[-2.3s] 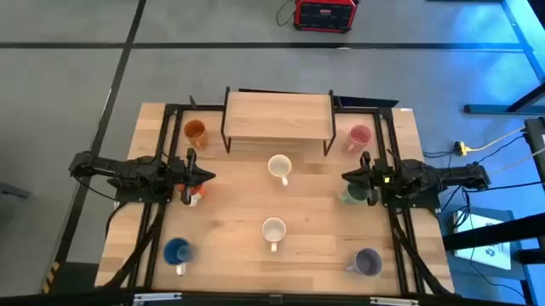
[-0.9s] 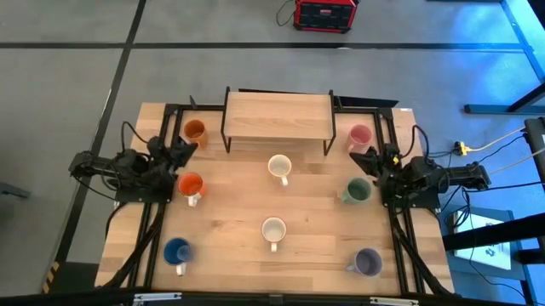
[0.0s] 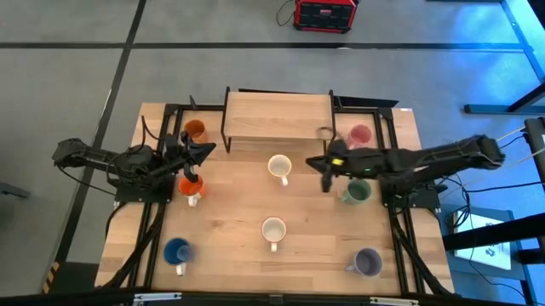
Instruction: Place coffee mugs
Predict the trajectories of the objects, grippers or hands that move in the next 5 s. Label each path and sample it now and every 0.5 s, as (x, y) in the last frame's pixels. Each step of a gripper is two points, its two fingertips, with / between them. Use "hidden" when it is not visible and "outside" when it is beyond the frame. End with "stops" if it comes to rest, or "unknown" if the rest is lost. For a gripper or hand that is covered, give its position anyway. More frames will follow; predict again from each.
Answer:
cream mug: (280, 168) (280, 168) (280, 168) (280, 168) (280, 166) (287, 145) (303, 111) (316, 92) stops
robot's right gripper: (303, 164)/(304, 163) (286, 180)/(292, 175) (283, 186)/(293, 180) (281, 182)/(288, 178) (285, 179)/(287, 178) (292, 163)/(294, 161) (310, 112)/(312, 111) (317, 105)/(319, 105) (318, 105)/(321, 105) (316, 106)/(322, 106) (321, 106)/(330, 104)

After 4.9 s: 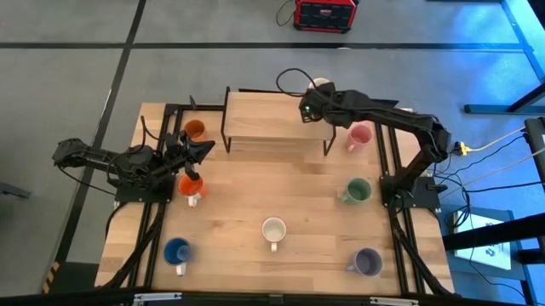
white patterned mug: (273, 231) (273, 231) (273, 231) (273, 231) (273, 229) (273, 224) (273, 222) (273, 222) (273, 222) (275, 206) (280, 165)
robot's left gripper: (215, 142)/(215, 142) (216, 143)/(216, 143) (235, 179)/(233, 185) (246, 208)/(245, 216) (252, 218)/(253, 225) (259, 223)/(259, 230) (259, 224)/(259, 231) (259, 225)/(259, 232) (259, 225)/(259, 232) (258, 225)/(259, 232) (233, 216)/(232, 224)
robot's right gripper: (321, 106)/(330, 104) (304, 137)/(311, 130) (292, 222)/(295, 212) (292, 261)/(294, 250) (282, 249)/(286, 240) (281, 230)/(286, 222) (290, 242)/(295, 233) (281, 241)/(289, 229) (281, 235)/(285, 229) (282, 234)/(284, 232) (279, 215)/(281, 213)

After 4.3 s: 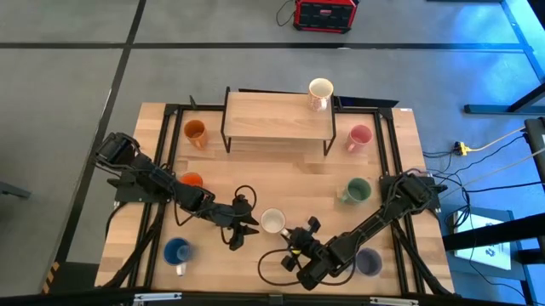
white patterned mug: (273, 223) (278, 181) (282, 140) (287, 106) (291, 99) (293, 97) stops
robot's left gripper: (259, 225)/(259, 232) (246, 227)/(245, 234) (223, 197)/(221, 204) (219, 184)/(218, 192) (219, 183)/(219, 190) (219, 183)/(219, 190) (219, 183)/(219, 190) (219, 183)/(218, 190) (219, 183)/(218, 191) (218, 184)/(217, 191) (210, 181)/(212, 190)
robot's right gripper: (282, 234)/(284, 232) (282, 232)/(283, 230) (274, 170)/(277, 169) (288, 115)/(291, 115) (290, 110)/(292, 110) (291, 104)/(294, 104) (290, 106)/(295, 105) (288, 106)/(297, 106) (288, 109)/(299, 107) (268, 153)/(277, 145) (259, 222)/(265, 212)

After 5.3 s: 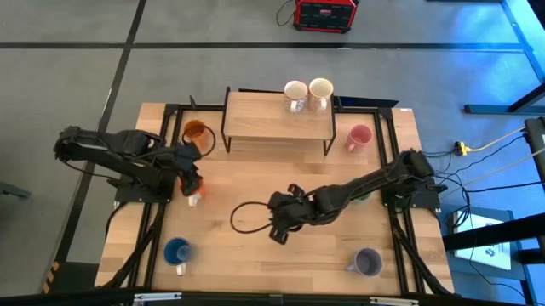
orange and white mug: (192, 186) (192, 186) (192, 186) (194, 190) (207, 193) (226, 201) (243, 209) (249, 207) stops
robot's left gripper: (197, 170)/(201, 178) (182, 171)/(187, 178) (189, 173)/(192, 181) (192, 179)/(193, 184) (204, 183)/(204, 184) (228, 194)/(228, 194) (239, 197)/(240, 198) (244, 196)/(245, 198) (243, 195)/(245, 200) (227, 197)/(227, 204) (204, 207)/(203, 214)
robot's right gripper: (270, 219)/(275, 209) (270, 221)/(273, 210) (265, 216)/(270, 206) (264, 220)/(268, 209) (274, 232)/(277, 221) (283, 237)/(285, 226) (284, 238)/(287, 228) (282, 233)/(285, 223) (279, 237)/(282, 225) (266, 242)/(270, 226) (253, 239)/(265, 227)

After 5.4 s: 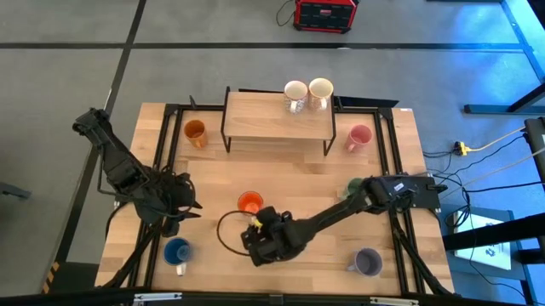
orange and white mug: (251, 206) (250, 205) (251, 202) (249, 190) (248, 160) (250, 129) (255, 109) (263, 102) (269, 97) stops
robot's left gripper: (202, 209)/(200, 216) (202, 209)/(200, 216) (200, 210)/(198, 218) (193, 205)/(190, 212) (194, 202)/(192, 209) (195, 202)/(193, 208) (197, 197)/(195, 204) stops
robot's right gripper: (250, 227)/(264, 220) (248, 222)/(258, 217) (252, 218)/(254, 218) (251, 209)/(252, 208) (250, 178)/(252, 177) (245, 146)/(247, 145) (257, 120)/(258, 120) (264, 114)/(265, 114) (267, 112)/(269, 112) (268, 109)/(270, 109) (263, 110)/(270, 109)

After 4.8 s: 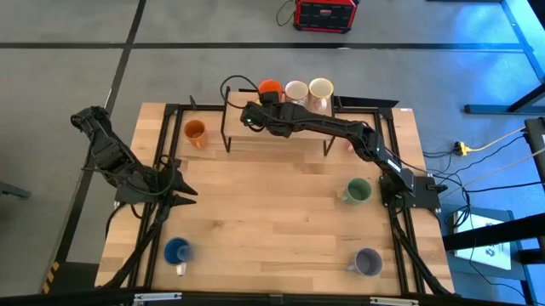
blue and white mug: (179, 252) (179, 252) (179, 252) (179, 252) (179, 252) (180, 252) (180, 252) (200, 240) (227, 218) (228, 219) (230, 221)
robot's left gripper: (198, 196)/(196, 203) (197, 196)/(196, 203) (196, 199)/(194, 206) (200, 193)/(199, 200) (184, 229)/(182, 236) (179, 236)/(178, 243) (186, 238)/(185, 239) (208, 224)/(207, 225) (228, 205)/(228, 206) (233, 205)/(232, 206) (233, 207)/(233, 208)
robot's right gripper: (265, 110)/(269, 110) (262, 110)/(274, 109) (261, 131)/(273, 126) (271, 201)/(278, 190) (262, 240)/(266, 227) (256, 243)/(262, 231) (256, 243)/(262, 232) (256, 245)/(262, 234) (254, 244)/(259, 232) (239, 254)/(243, 241) (228, 251)/(231, 239)

